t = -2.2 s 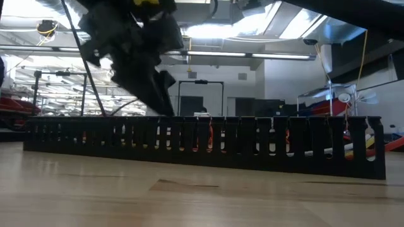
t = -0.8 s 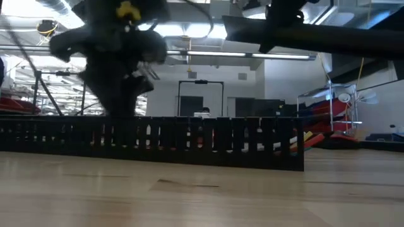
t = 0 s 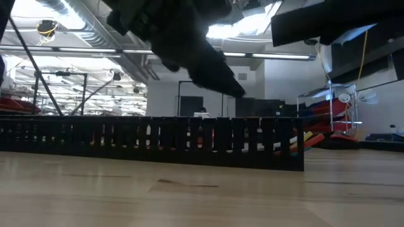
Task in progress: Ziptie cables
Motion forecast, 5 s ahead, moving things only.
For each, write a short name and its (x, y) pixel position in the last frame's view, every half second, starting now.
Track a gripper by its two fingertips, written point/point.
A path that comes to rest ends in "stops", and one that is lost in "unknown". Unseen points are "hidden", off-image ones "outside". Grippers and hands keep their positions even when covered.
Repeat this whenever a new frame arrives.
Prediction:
black slotted cable duct: (150, 139) (152, 136) (149, 139) (149, 139) (146, 139) (139, 139) (141, 139) (141, 139) (131, 139) (130, 139) (125, 139)
long black duct cover: (346, 17) (347, 22) (349, 37) (347, 36) (341, 55) (326, 78) (332, 115) (332, 125) (324, 127) (322, 126) (314, 122)
bundle of colored wires: (170, 142) (173, 139) (169, 142) (169, 142) (166, 142) (159, 141) (161, 141) (162, 141) (151, 142) (150, 142) (145, 142)
robot's left gripper: (243, 96)/(232, 82) (253, 124)/(251, 121) (253, 111)/(250, 102) (260, 142)/(258, 137) (259, 145)/(258, 142) (243, 158)/(238, 154) (249, 153)/(248, 148) (251, 152)/(247, 148) (234, 156)/(224, 150) (252, 113)/(251, 94) (225, 157)/(223, 154)
robot's right gripper: outside/(353, 30) (374, 16)/(350, 44) (383, 22)/(355, 52) (374, 19)/(348, 50) (361, 58)/(340, 75) (309, 88)/(300, 97) (327, 120)/(315, 122) (318, 132)/(307, 133) (311, 144)/(302, 144) (311, 145)/(302, 145) (292, 119)/(286, 124)

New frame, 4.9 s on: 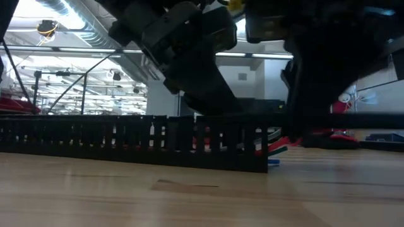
black slotted cable duct: (128, 139) (116, 139) (115, 139) (115, 139) (112, 139) (108, 137) (109, 137) (109, 137) (109, 137) (105, 139) (104, 138)
long black duct cover: (316, 122) (309, 122) (308, 122) (307, 121) (305, 119) (301, 117) (297, 118) (291, 121) (287, 123) (282, 120) (283, 119)
bundle of colored wires: (148, 142) (136, 143) (135, 143) (134, 143) (132, 142) (128, 140) (133, 142) (137, 143) (137, 144) (133, 145) (132, 144)
robot's left gripper: (228, 155)/(226, 152) (225, 141)/(222, 134) (184, 125)/(163, 116) (189, 143)/(175, 135) (188, 148)/(172, 138) (193, 145)/(170, 135) (197, 147)/(183, 142) (213, 139)/(199, 132) (217, 93)/(205, 70) (177, 149)/(162, 143) (175, 91)/(162, 70)
robot's right gripper: (301, 126)/(293, 130) (270, 126)/(269, 131) (270, 126)/(269, 131) (270, 126)/(267, 131) (270, 124)/(267, 130) (259, 117)/(260, 127) (249, 114)/(251, 125) (225, 120)/(233, 131) (228, 123)/(234, 131) (220, 118)/(226, 127) (220, 118)/(226, 125)

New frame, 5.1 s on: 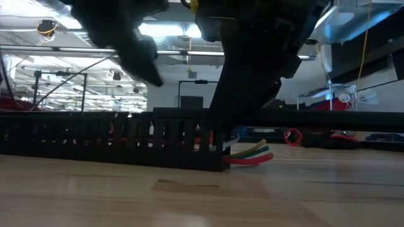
black slotted cable duct: (104, 138) (104, 138) (104, 138) (103, 135) (103, 134) (103, 137) (105, 140) (109, 141) (118, 140) stops
long black duct cover: (284, 119) (283, 118) (280, 115) (268, 113) (257, 111) (256, 114) (255, 117) (251, 117) (243, 117) (240, 117) (240, 119)
bundle of colored wires: (131, 144) (132, 144) (132, 144) (132, 142) (132, 141) (133, 144) (134, 147) (138, 147) (147, 147) stops
robot's left gripper: (160, 85)/(145, 64) (141, 119)/(113, 111) (148, 144)/(112, 139) (154, 156)/(126, 152) (161, 153)/(133, 152) (166, 152)/(130, 153) (107, 148)/(60, 146) (112, 156)/(78, 149) (123, 154)/(93, 148) (140, 138)/(106, 127) (79, 144)/(31, 137)
robot's right gripper: (220, 118)/(227, 125) (220, 117)/(226, 124) (217, 115)/(224, 122) (206, 106)/(216, 118) (160, 115)/(180, 127) (162, 127)/(181, 136) (174, 137)/(191, 141) (174, 137)/(190, 140) (128, 121)/(151, 130) (135, 127)/(156, 134) (138, 130)/(159, 137)

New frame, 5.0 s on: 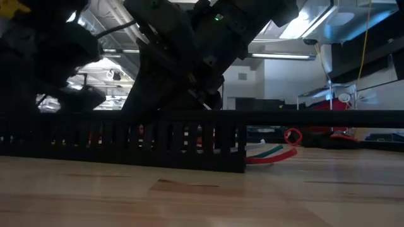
black slotted cable duct: (117, 139) (120, 139) (118, 139) (114, 138) (118, 138) (125, 138) (131, 138) (132, 139) (134, 139) (134, 139) (138, 139)
long black duct cover: (240, 119) (239, 117) (236, 116) (231, 116) (232, 116) (234, 116) (236, 116) (239, 117) (241, 119) (242, 119) (235, 117)
bundle of colored wires: (145, 146) (148, 145) (147, 145) (144, 144) (149, 144) (155, 144) (162, 144) (164, 145) (165, 146) (166, 147) (169, 146)
robot's left gripper: (79, 144)/(31, 137) (84, 150)/(55, 145) (84, 149)/(40, 139) (83, 147)/(51, 139) (84, 143)/(38, 129) (86, 148)/(57, 140) (122, 142)/(83, 133) (98, 88)/(56, 64) (78, 121)/(37, 110) (90, 136)/(51, 122) (91, 148)/(60, 142)
robot's right gripper: (138, 130)/(159, 137) (129, 123)/(150, 131) (128, 126)/(150, 134) (117, 117)/(140, 128) (117, 117)/(141, 128) (109, 109)/(134, 123) (120, 117)/(143, 127) (129, 125)/(150, 132) (129, 125)/(150, 133) (128, 126)/(149, 132) (113, 114)/(136, 125)

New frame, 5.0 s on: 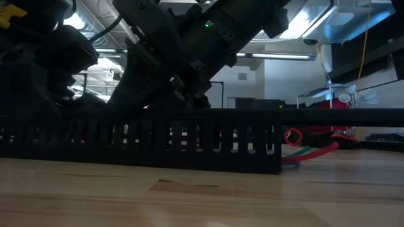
black slotted cable duct: (138, 139) (134, 138) (138, 139) (138, 139) (138, 139) (145, 140) (149, 140) (149, 139) (143, 140) (144, 139) (160, 140)
long black duct cover: (235, 117) (232, 118) (238, 119) (238, 119) (238, 119) (239, 120) (239, 119) (238, 119) (234, 120) (230, 118) (226, 116)
bundle of colored wires: (169, 146) (164, 145) (168, 145) (168, 145) (168, 145) (174, 146) (179, 146) (179, 146) (173, 147) (175, 147) (191, 147)
robot's left gripper: (91, 148)/(60, 142) (117, 133)/(87, 121) (99, 85)/(63, 64) (63, 115)/(26, 106) (75, 125)/(35, 117) (75, 141)/(40, 134) (77, 142)/(39, 134) (77, 150)/(44, 138) (74, 155)/(22, 146) (71, 163)/(32, 162) (94, 163)/(57, 166)
robot's right gripper: (113, 114)/(136, 125) (107, 118)/(131, 129) (119, 128)/(141, 136) (119, 128)/(141, 136) (117, 126)/(140, 134) (118, 128)/(140, 135) (119, 129)/(141, 136) (118, 129)/(139, 138) (111, 123)/(133, 132) (103, 117)/(126, 128) (84, 113)/(110, 126)

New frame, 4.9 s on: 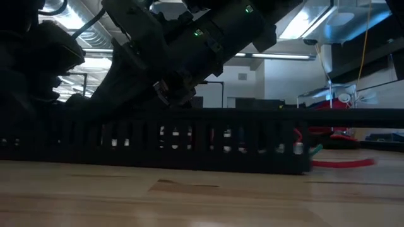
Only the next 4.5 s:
black slotted cable duct: (155, 139) (181, 141) (169, 141) (174, 142) (180, 142) (183, 142) (183, 141) (184, 141) (186, 141) (175, 141)
bundle of colored wires: (186, 147) (209, 148) (200, 148) (205, 149) (210, 149) (213, 149) (213, 148) (214, 148) (216, 148) (207, 148)
robot's left gripper: (87, 160)/(50, 161) (125, 160)/(92, 164) (101, 117)/(61, 104) (59, 125)/(10, 116) (54, 153)/(8, 145) (65, 159)/(25, 153) (71, 154)/(24, 145) (70, 157)/(30, 152) (74, 154)/(34, 148) (74, 131)/(27, 116)
robot's right gripper: (91, 113)/(115, 126) (92, 120)/(116, 131) (100, 128)/(124, 135) (103, 131)/(125, 138) (98, 126)/(122, 134) (94, 124)/(119, 134) (97, 127)/(121, 137) (94, 124)/(119, 135) stops

